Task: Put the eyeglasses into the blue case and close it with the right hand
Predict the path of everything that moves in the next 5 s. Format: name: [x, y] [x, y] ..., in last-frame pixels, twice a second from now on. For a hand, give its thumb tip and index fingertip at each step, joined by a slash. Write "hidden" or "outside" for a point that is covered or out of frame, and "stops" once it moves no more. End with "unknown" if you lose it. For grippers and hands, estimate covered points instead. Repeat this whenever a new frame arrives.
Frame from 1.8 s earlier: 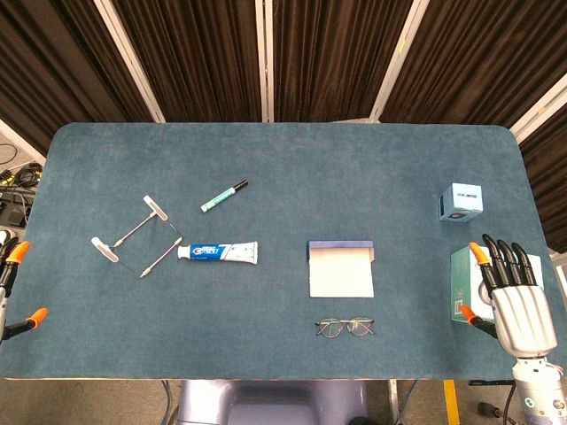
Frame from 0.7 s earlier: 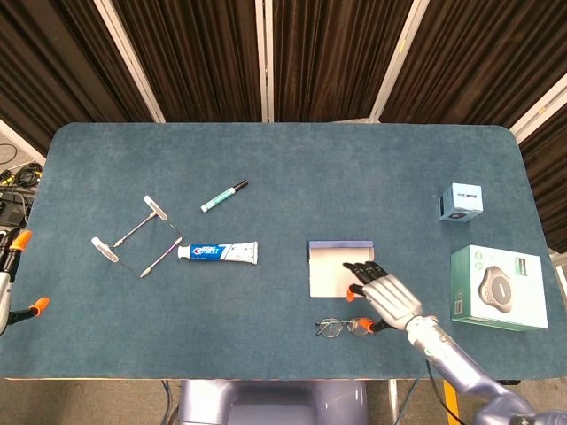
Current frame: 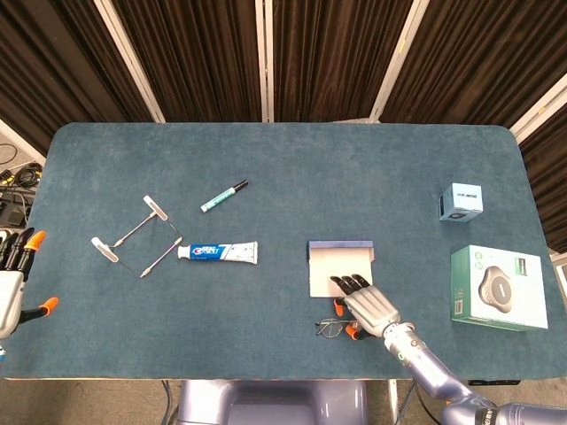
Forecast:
wire-frame eyeglasses: [345, 327] [345, 327] [345, 328] [343, 321] [341, 288] [337, 267] [336, 262] [338, 258] stops
right robot hand: [347, 328]/[340, 315] [345, 329]/[339, 318] [343, 328]/[341, 321] [343, 321]/[342, 316] [340, 289]/[339, 286] [335, 269]/[333, 265] [333, 263]/[332, 260] [334, 262]/[328, 242] [329, 267]/[312, 219] [312, 266]/[295, 214] [300, 259]/[285, 209]

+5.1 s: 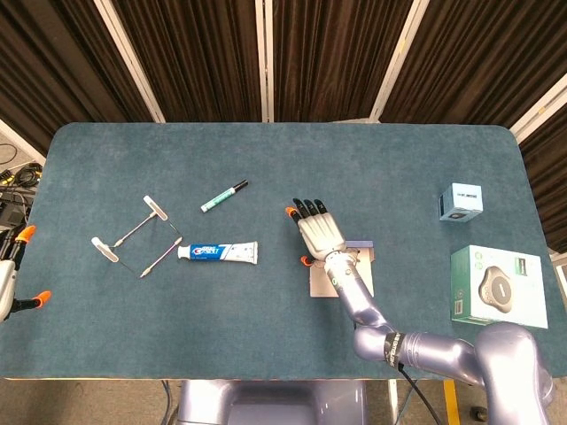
right robot hand: [302, 258]/[287, 208] [314, 257]/[299, 208] [327, 264]/[304, 215] [330, 259]/[310, 210] [336, 252]/[317, 201] [334, 270]/[311, 220] [349, 295]/[328, 257] [344, 295]/[329, 268] stops

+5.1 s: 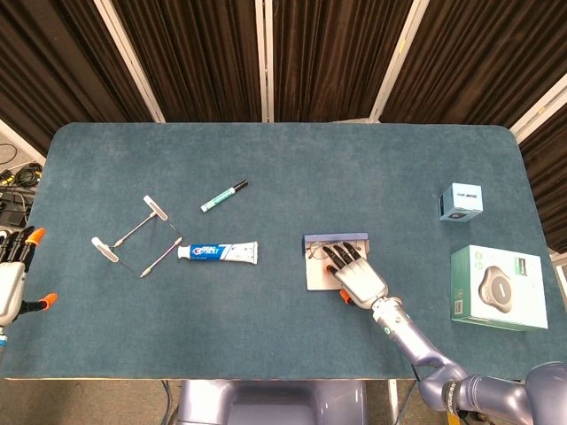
wire-frame eyeglasses: [338, 249] [334, 239] [332, 228] [332, 227] [331, 250] [324, 273] [319, 277] hidden hidden hidden hidden
blue glasses case: [338, 261] [334, 250] [332, 233] [331, 230] [332, 253] [325, 272] [319, 276] stops
right robot hand: [341, 291]/[328, 269] [338, 278]/[326, 258] [335, 255]/[325, 235] [338, 251]/[333, 237] [345, 267]/[343, 262] [343, 282]/[336, 276] [332, 278]/[317, 263] [331, 283]/[294, 240] [333, 292]/[293, 251] [328, 293]/[294, 263] [329, 292]/[301, 264]

